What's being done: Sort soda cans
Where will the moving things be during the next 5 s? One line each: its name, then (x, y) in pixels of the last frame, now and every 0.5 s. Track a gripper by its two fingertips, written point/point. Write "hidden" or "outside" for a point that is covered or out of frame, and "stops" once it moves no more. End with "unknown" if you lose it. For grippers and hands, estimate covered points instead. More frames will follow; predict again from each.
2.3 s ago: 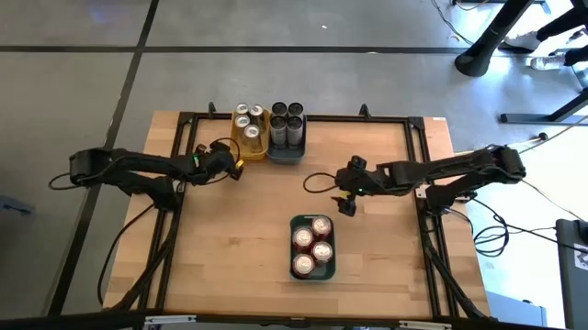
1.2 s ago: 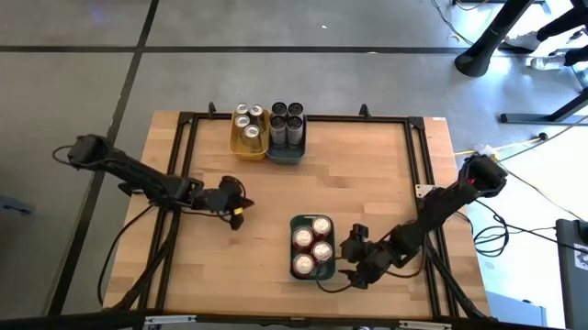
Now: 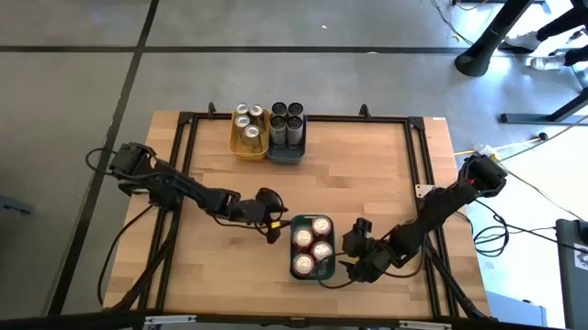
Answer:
dark green bin with red soda cans: (312, 247) (311, 243) (307, 233) (304, 218) (303, 209) (303, 209) (304, 209) (312, 203) (321, 194) (323, 190) (325, 174)
robot's left gripper: (288, 211)/(292, 222) (293, 212)/(297, 221) (297, 193)/(301, 202) (296, 178)/(301, 187) (294, 171)/(299, 181) (269, 185)/(273, 196) (268, 223)/(270, 235) (279, 208)/(283, 218) (287, 196)/(291, 206) (289, 198)/(293, 208) (300, 187)/(305, 197)
robot's right gripper: (339, 261)/(343, 238) (337, 259)/(342, 236) (336, 252)/(342, 229) (331, 239)/(339, 217) (332, 232)/(342, 210) (333, 233)/(342, 212) (333, 234)/(341, 212) (333, 232)/(341, 211) (342, 222)/(354, 203) (341, 202)/(356, 186) (349, 175)/(364, 161)

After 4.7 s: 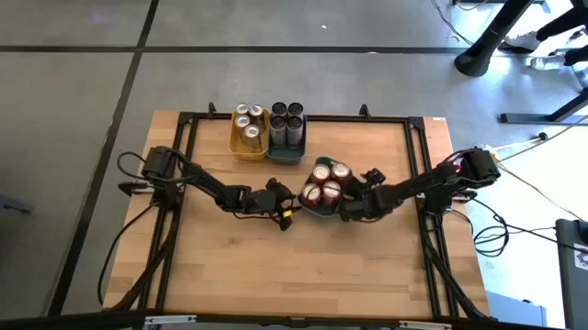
dark green bin with red soda cans: (325, 187) (325, 165) (325, 159) (325, 159) (325, 159) (325, 156) (325, 143) stops
robot's left gripper: (297, 198)/(300, 208) (303, 183)/(308, 192) (303, 180)/(309, 189) (280, 194)/(285, 204) (272, 203)/(277, 214) (273, 201)/(277, 213) (273, 201)/(277, 212) (273, 200)/(277, 211) (271, 197)/(275, 208) (255, 191)/(255, 193) (243, 192)/(243, 192)
robot's right gripper: (344, 192)/(359, 177) (352, 164)/(366, 150) (362, 156)/(377, 142) (354, 191)/(369, 175) (329, 207)/(342, 192) (319, 202)/(330, 187) (321, 186)/(333, 172) (321, 179)/(334, 165) (324, 194)/(331, 178) (354, 180)/(358, 165) (366, 175)/(366, 174)

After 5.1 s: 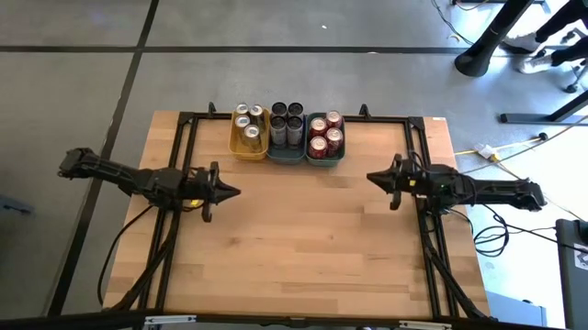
robot's left gripper: (241, 193)/(241, 193) (234, 191)/(234, 191) (232, 188)/(232, 188) (233, 178)/(233, 178) stops

